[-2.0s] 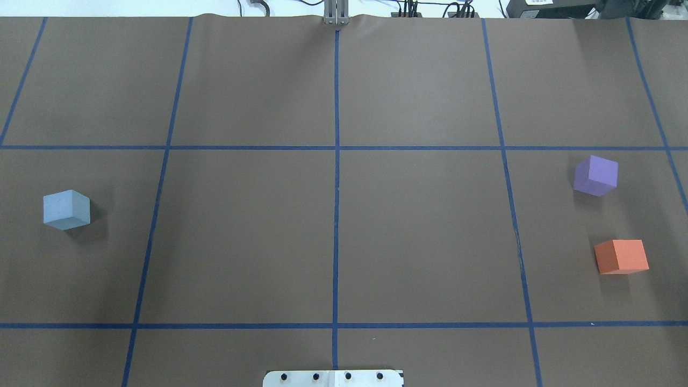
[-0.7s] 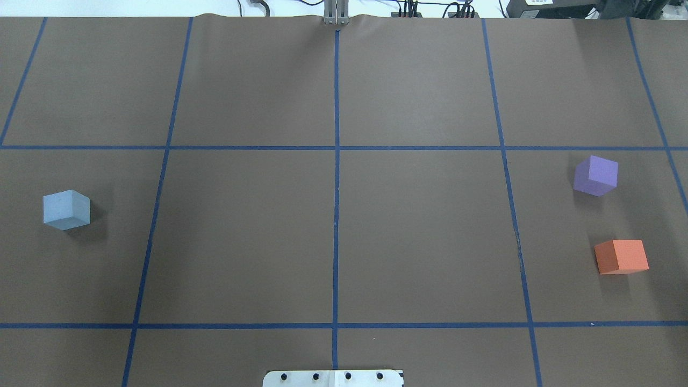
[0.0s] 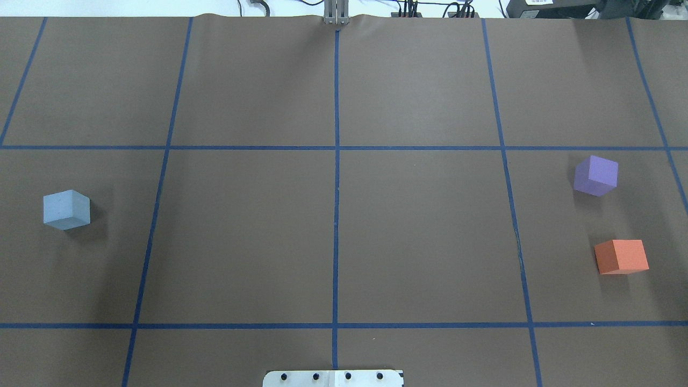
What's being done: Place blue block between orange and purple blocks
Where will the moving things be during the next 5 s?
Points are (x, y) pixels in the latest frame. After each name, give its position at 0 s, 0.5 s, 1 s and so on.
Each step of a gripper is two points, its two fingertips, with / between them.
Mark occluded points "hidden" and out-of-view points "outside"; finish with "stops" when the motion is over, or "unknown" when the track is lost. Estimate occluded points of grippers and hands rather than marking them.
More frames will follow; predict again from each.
light blue block: (67, 210) (67, 210) (67, 210) (67, 210) (67, 210) (88, 200) (124, 186) (218, 188) (314, 199) (327, 201) (337, 203)
robot's left gripper: outside outside/(19, 184) (38, 206)/(77, 201) (43, 208)/(83, 204) (52, 211)/(86, 208) (75, 201)/(98, 200) (142, 180)/(165, 179) (242, 190)/(266, 191) (315, 198)/(339, 199) (321, 196)/(353, 196) (293, 157)/(331, 160)

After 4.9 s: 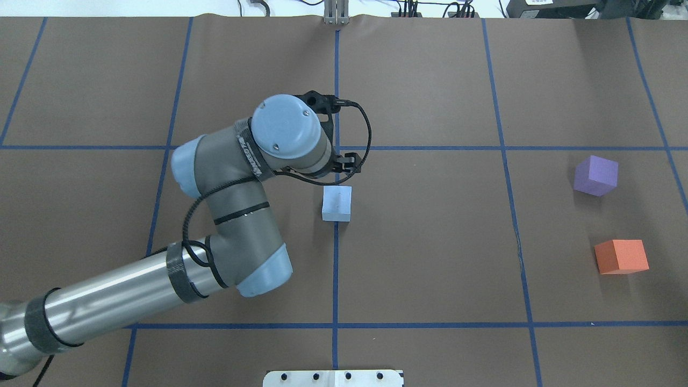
light blue block: (337, 203) (337, 203) (337, 203) (337, 203) (337, 203) (337, 203) (337, 203) (337, 203) (345, 194) (413, 171) (487, 148)
robot's left gripper: (305, 169)/(344, 170) (229, 133)/(269, 137) (157, 135)/(199, 135) (89, 151)/(132, 153) outside outside outside outside outside outside outside
robot's right gripper: outside (667, 102)/outside (507, 110)/(546, 103) (396, 149)/(441, 143) (329, 169)/(373, 165) (311, 186)/(352, 183) (311, 202)/(351, 201) (317, 208)/(355, 207) (326, 204)/(353, 203) (388, 168)/(414, 167) (506, 154)/(532, 150)

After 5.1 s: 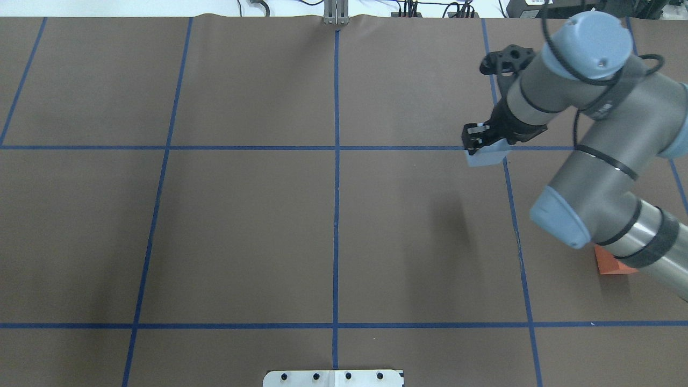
light blue block: (487, 148) (599, 181) (608, 197) (599, 210) stops
robot's right gripper: (519, 157)/(545, 153) (586, 184)/(612, 184) (593, 197)/(616, 200) (583, 213)/(606, 214) (591, 216)/(625, 213) (642, 191)/(680, 185) (669, 163)/outside outside outside outside outside

